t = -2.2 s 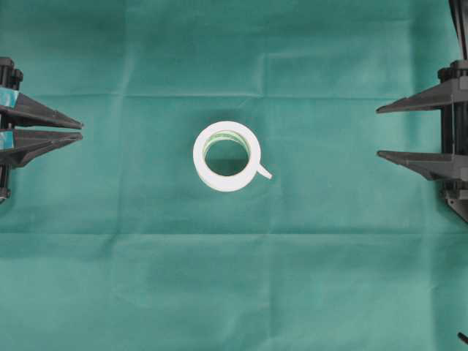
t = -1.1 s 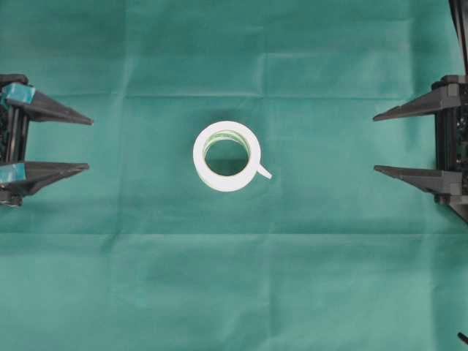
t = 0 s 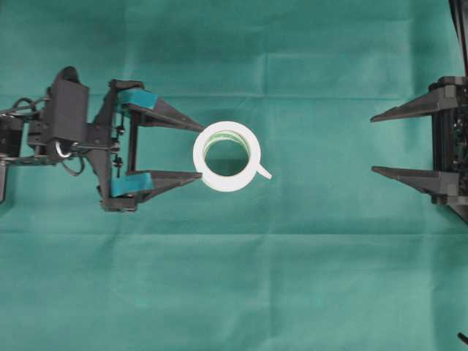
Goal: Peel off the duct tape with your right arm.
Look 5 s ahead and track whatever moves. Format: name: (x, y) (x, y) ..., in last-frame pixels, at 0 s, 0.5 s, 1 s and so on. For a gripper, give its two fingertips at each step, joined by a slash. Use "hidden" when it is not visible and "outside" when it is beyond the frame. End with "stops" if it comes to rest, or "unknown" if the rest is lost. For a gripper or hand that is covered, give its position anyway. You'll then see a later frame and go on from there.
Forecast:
white duct tape roll: (227, 156) (227, 156) (227, 156) (227, 156) (227, 156) (227, 156) (227, 156) (226, 153) (225, 147) (230, 140) (235, 137)
robot's left gripper: (203, 126)/(199, 184) (217, 132)/(215, 189) (226, 147)/(223, 200) (230, 154)/(227, 204) (232, 160)/(230, 207) (232, 163)/(230, 206) (231, 163)/(230, 206) (231, 177)/(230, 187) (231, 174)/(230, 185) (245, 166)/(244, 178) (249, 163)/(248, 176)
robot's right gripper: (376, 172)/(372, 124) (377, 172)/(372, 125) (377, 172)/(372, 125) (376, 172)/(372, 125) (376, 172)/(372, 125) (376, 172)/(372, 125) (376, 173)/(372, 126) (376, 173)/(372, 126) (376, 173)/(372, 127) (371, 175)/(367, 129) (340, 172)/(337, 129)

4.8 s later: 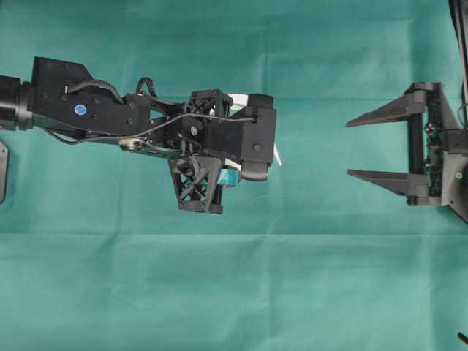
robot's right gripper: (354, 174)/(350, 130) (316, 166)/(316, 125) (283, 167)/(284, 127) (268, 163)/(271, 124) (271, 146)/(275, 116) (271, 142)/(276, 112) (273, 135)/(274, 128) (276, 138)/(276, 138) (287, 144)/(287, 144) (275, 164)/(278, 126) (274, 139)/(275, 136)

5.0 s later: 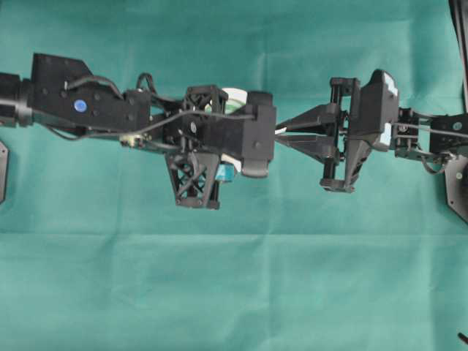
white duct tape roll: (230, 131) (229, 131) (229, 133) (228, 147) (229, 187) (237, 231) (240, 245) (246, 257) (236, 250) (228, 240) (230, 224)
robot's left gripper: (244, 161)/(242, 173) (243, 161)/(242, 174) (243, 161)/(242, 173) (242, 181)/(240, 193) (234, 221)/(230, 234) (222, 274)/(213, 283) (218, 280)/(209, 288) (221, 295)/(211, 302) (212, 280)/(203, 288) (211, 268)/(203, 275) (215, 250)/(207, 258)
robot's right gripper: (274, 140)/(275, 137) (273, 140)/(273, 139) (267, 141)/(267, 141) (270, 142)/(270, 142) (272, 126)/(272, 125) (267, 94)/(267, 94) (259, 92)/(259, 91) (260, 84)/(260, 84) (262, 85)/(262, 85) (261, 92)/(268, 72) (269, 99)/(278, 73)

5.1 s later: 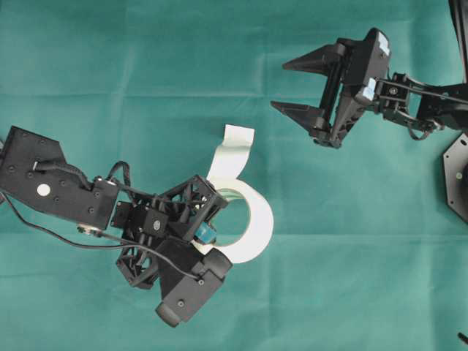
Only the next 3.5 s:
white duct tape roll: (230, 221) (226, 221) (217, 224) (215, 226) stops
robot's left gripper: (216, 247)/(208, 255) (215, 247)/(207, 255) (208, 248)/(201, 256) (200, 256)/(194, 264) (201, 256)/(195, 265) (207, 258)/(202, 267) (208, 255)/(204, 264) (213, 248)/(201, 274)
robot's right gripper: (272, 101)/(281, 75) (277, 106)/(285, 80) (277, 109)/(285, 83) (278, 110)/(286, 84) (279, 114)/(287, 89) (281, 116)/(289, 91) stops

